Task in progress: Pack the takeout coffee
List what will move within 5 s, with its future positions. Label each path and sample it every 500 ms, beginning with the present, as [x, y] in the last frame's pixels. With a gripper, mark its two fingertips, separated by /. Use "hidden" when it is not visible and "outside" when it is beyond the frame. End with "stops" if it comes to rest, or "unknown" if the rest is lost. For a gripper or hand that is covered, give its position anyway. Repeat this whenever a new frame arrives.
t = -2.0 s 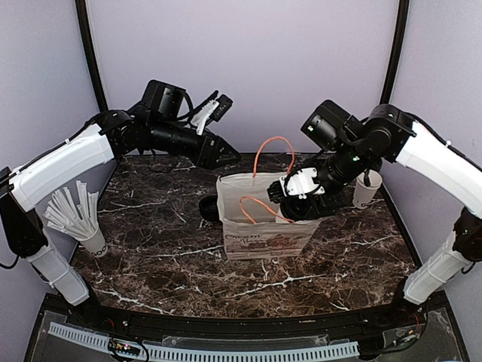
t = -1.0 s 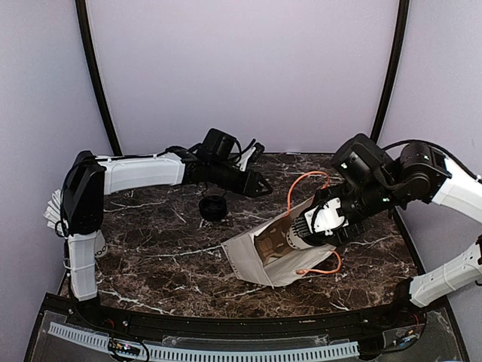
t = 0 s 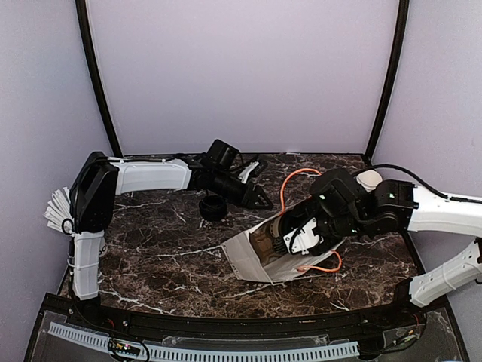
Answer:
white paper bag with orange handles: [280, 243] [280, 242] [278, 238] [270, 232] [263, 234] [264, 240] [263, 239] [262, 239] [261, 239] [262, 237] [266, 233]
white coffee cup with black lid: [286, 230] [285, 231] [282, 232] [280, 234] hidden hidden hidden hidden hidden hidden [277, 246]
brown cardboard cup carrier: [272, 241] [270, 241] [268, 241] [267, 241] hidden hidden hidden hidden hidden hidden [259, 254]
robot's left gripper: [264, 207]/[272, 208] [264, 215]/[272, 216] [266, 216]/[272, 217] [263, 218]/[270, 219] [243, 206]/[251, 206] [240, 196]/[248, 197] [239, 194]/[247, 195] [238, 190]/[245, 191] [236, 191]/[244, 193] [233, 190]/[241, 192] [232, 194]/[240, 195]
robot's right gripper: [302, 240]/[292, 214] [301, 243]/[291, 217] [297, 242]/[288, 217] [290, 240]/[280, 215] [282, 245]/[272, 222] [282, 252]/[274, 229] [279, 251]/[271, 228] [279, 251]/[271, 228] [278, 251]/[270, 229] [279, 252]/[270, 225] [278, 253]/[266, 220]

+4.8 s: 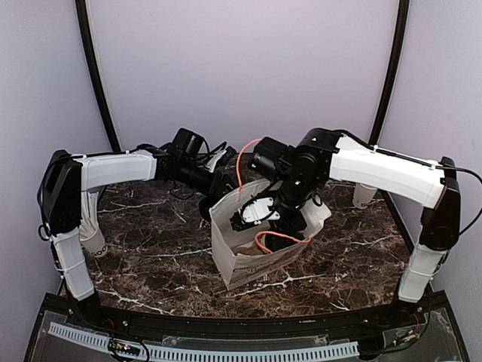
white paper bag with orange handles: [265, 232] [268, 233] [269, 233] [269, 233] [269, 233] [270, 231] [269, 229] [273, 239] [284, 259] [288, 267] [287, 266]
white coffee cup with black lid: [276, 246] [277, 246] [279, 246] [279, 246] [279, 246] hidden hidden [283, 249] [289, 255] stops
brown cardboard cup carrier: [259, 254] [260, 254] [261, 254] [261, 254] [261, 254] hidden hidden [263, 262] [266, 267] stops
robot's left gripper: [232, 193]/[240, 195] [232, 194]/[240, 195] [220, 151]/[226, 155] [237, 163]/[240, 169] [250, 164]/[253, 167] [256, 161]/[259, 163] [257, 165]/[257, 166] [264, 197]/[264, 197] [279, 225]/[279, 226] [297, 234]/[297, 235] [298, 232]/[297, 233]
robot's right gripper: [277, 252]/[265, 219] [278, 252]/[266, 218] [281, 249]/[270, 215] [281, 249]/[270, 215] [280, 247]/[268, 213] [279, 239]/[265, 199] [294, 171]/[293, 124] [333, 125]/[348, 89] [335, 144]/[349, 108] [340, 158]/[354, 122] [343, 168]/[357, 131]

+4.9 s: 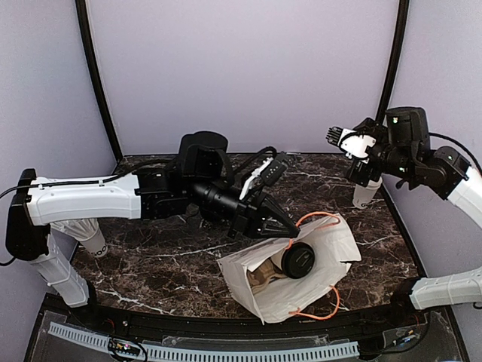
white paper bag with orange handles: [288, 268] [280, 245] [260, 230] stops
white coffee cup with black lid: [293, 259] [286, 248] hidden hidden hidden hidden hidden hidden hidden hidden hidden
white paper straw-holder cup: [93, 241] [93, 241] [93, 241] [93, 241] [93, 241] [93, 241] [93, 241] [93, 241] [94, 238] [98, 230] [99, 228]
white paper-wrapped straw: [80, 219] [80, 219] [80, 219] [80, 219] [80, 219] [80, 219] [80, 219] [80, 219] [81, 215] [87, 200] [88, 187]
white paper-wrapped straw: [93, 220] [93, 220] [93, 220] [93, 220] [93, 220] [93, 220] [93, 220] [93, 220] [95, 223] [100, 232] [98, 234]
robot's left gripper: [298, 233]/[297, 233] [289, 203]/[289, 204] [266, 176]/[270, 180] [225, 138]/[238, 152] [137, 167]/[157, 170] [67, 187]/[87, 182] [87, 194]/[97, 191] [86, 224]/[94, 223] [88, 219]/[91, 218] [81, 191]/[82, 191] [81, 178]/[82, 177]
robot's right gripper: [342, 166]/[356, 130] [339, 169]/[353, 134] [334, 171]/[347, 136] [336, 169]/[350, 134] [331, 165]/[347, 132] [315, 165]/[331, 141] [308, 166]/[323, 147] [304, 170]/[319, 151] [304, 173]/[318, 155] stops

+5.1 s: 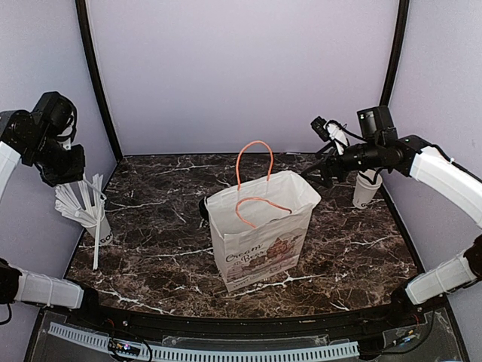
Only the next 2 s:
white paper-wrapped straw: [88, 185] [108, 171] [161, 130] [186, 160] [223, 213]
robot's left gripper: [81, 177]/[81, 177] [97, 165]/[97, 165] [136, 120]/[137, 119] [150, 157]/[150, 157] [206, 185]/[219, 192]

